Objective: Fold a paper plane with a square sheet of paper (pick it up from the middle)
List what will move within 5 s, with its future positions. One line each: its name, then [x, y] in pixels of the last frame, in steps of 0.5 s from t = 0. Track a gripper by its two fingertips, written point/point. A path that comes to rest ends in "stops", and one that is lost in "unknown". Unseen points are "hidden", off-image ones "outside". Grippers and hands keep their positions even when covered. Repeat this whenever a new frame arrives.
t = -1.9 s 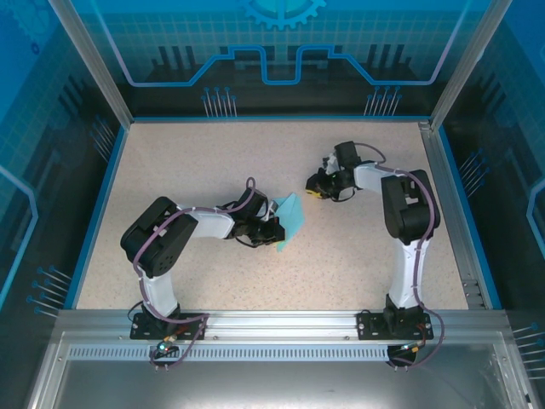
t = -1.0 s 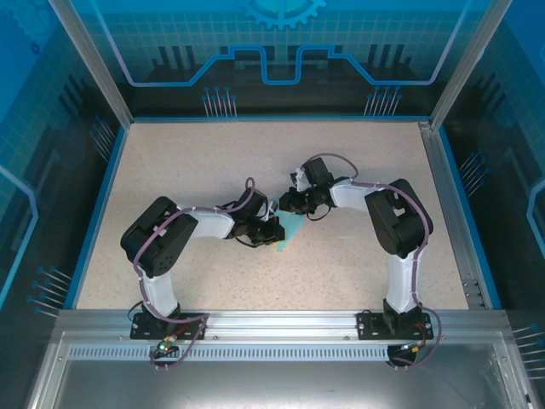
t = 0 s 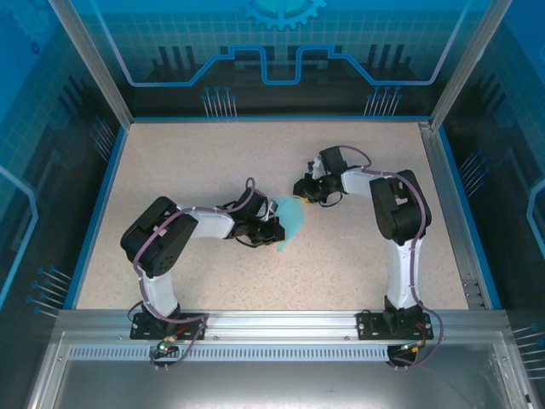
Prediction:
robot's left gripper: [284, 241]/[284, 241] [284, 241]/[284, 241] [284, 241]/[284, 241] [284, 241]/[284, 241] [284, 241]/[284, 241] [284, 241]/[284, 241] [284, 241]/[284, 241] [283, 245]/[284, 245] [284, 252]/[286, 252] [280, 266]/[282, 266] [276, 232]/[279, 230]
robot's right gripper: [293, 195]/[296, 196] [297, 189]/[300, 190] [286, 197]/[288, 197] [288, 196]/[290, 197] [290, 194]/[292, 195] [286, 203]/[288, 204] [283, 215]/[284, 215] [282, 215]/[284, 216] [282, 217]/[283, 217] [282, 218]/[283, 218] [286, 219]/[287, 220]

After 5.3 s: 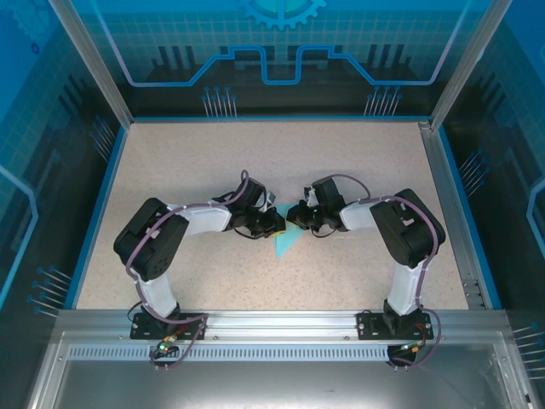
light blue folded paper: [290, 226] [290, 226] [290, 226] [290, 225] [290, 225] [289, 225] [289, 226] [287, 226] [287, 224] [301, 213] [304, 212]
robot's left gripper: [283, 231]/[285, 230] [284, 236]/[284, 236] [284, 237]/[284, 236] [284, 236]/[287, 235] [284, 229]/[287, 228] [282, 233]/[285, 232] [282, 234]/[285, 233] [282, 234]/[285, 233] [282, 234]/[285, 233] [273, 225]/[278, 224] [240, 223]/[246, 221]
robot's right gripper: [287, 220]/[288, 220] [288, 220]/[289, 221] [288, 220]/[290, 221] [305, 219]/[310, 221] [303, 226]/[310, 230] [302, 227]/[307, 230] [297, 225]/[303, 228] [293, 220]/[298, 224] [289, 223]/[292, 225] [296, 214]/[297, 214] [321, 208]/[323, 207]

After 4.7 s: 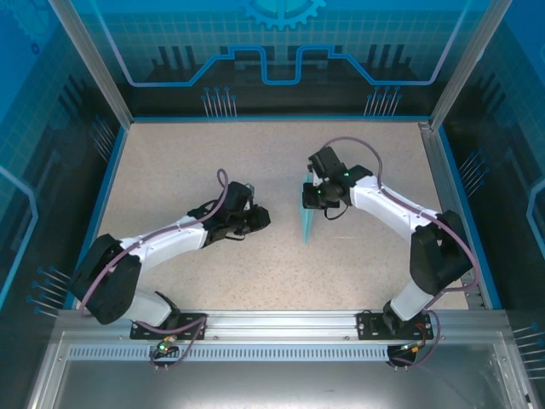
light blue folded paper: [307, 207] [302, 216] [296, 225] [291, 232] stops
robot's left gripper: [262, 221]/[267, 219] [230, 225]/[237, 221] [223, 228]/[231, 223] [241, 229]/[251, 225] [258, 231]/[267, 228] [266, 229]/[275, 226] [265, 231]/[274, 229] [267, 232]/[276, 229] [273, 236]/[283, 232] [279, 237]/[288, 232] [287, 233]/[288, 233]
robot's right gripper: [307, 203]/[308, 203] [317, 216]/[318, 216] [281, 233]/[291, 229] [294, 208]/[306, 210] [292, 213]/[299, 215] [303, 217]/[309, 221] [301, 224]/[302, 225] [298, 236]/[300, 237] [303, 239]/[305, 240] stops

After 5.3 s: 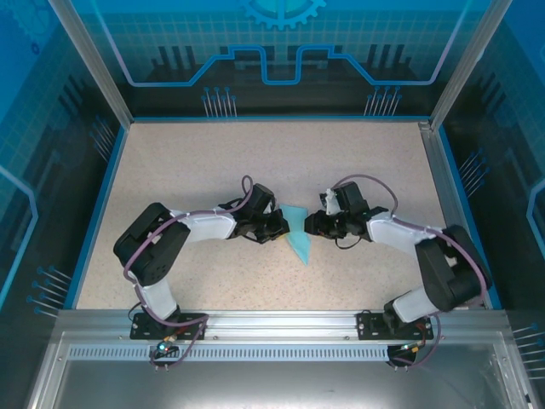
robot's left gripper: [288, 232]/[288, 232] [287, 233]/[288, 232] [286, 232]/[286, 231] [286, 230]/[287, 230] [277, 227]/[285, 222] [268, 221]/[280, 213] [282, 218]/[290, 213] [286, 217]/[286, 217] [286, 218]/[287, 218] [286, 219]/[287, 218] [271, 217]/[283, 209]
robot's right gripper: [304, 228]/[311, 230] [294, 252]/[306, 246] [293, 253]/[301, 247] [297, 250]/[300, 248] [297, 245]/[297, 245] [295, 246]/[295, 246] [296, 247]/[297, 246] [292, 246]/[299, 242] [294, 245]/[299, 242] [297, 243]/[298, 242] [291, 246]/[291, 246]

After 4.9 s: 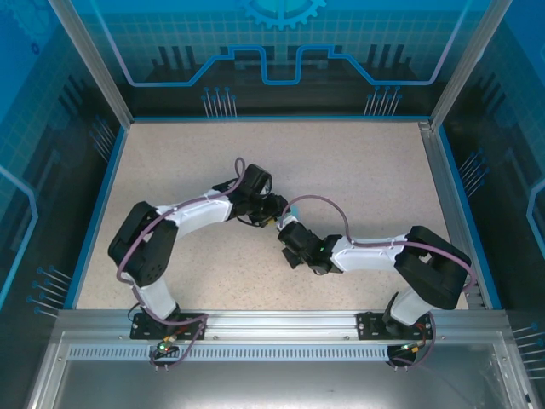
robot's left gripper: [276, 219]/[287, 213] [261, 217]/[275, 208] [265, 220]/[278, 211] [276, 228]/[284, 222] [285, 230]/[293, 225] [289, 230]/[297, 225] [288, 232]/[296, 227] [288, 223]/[298, 218] [287, 226]/[298, 221] [289, 229]/[299, 223] [289, 230]/[300, 225]

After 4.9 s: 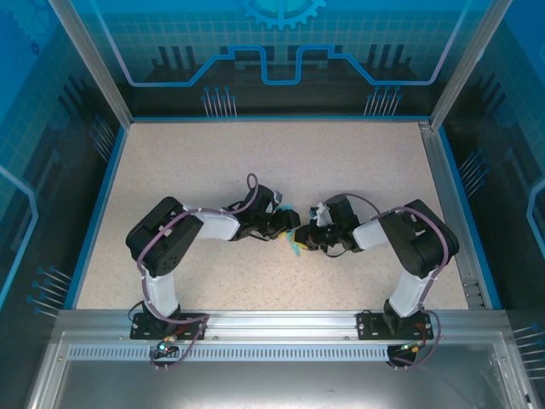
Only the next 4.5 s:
robot's right gripper: [292, 240]/[293, 241] [296, 243]/[298, 243] [299, 244]/[302, 244] [297, 242]/[298, 242] [294, 247]/[296, 248] [296, 249]/[298, 249] [296, 246]/[298, 247] [297, 253]/[299, 254] stops

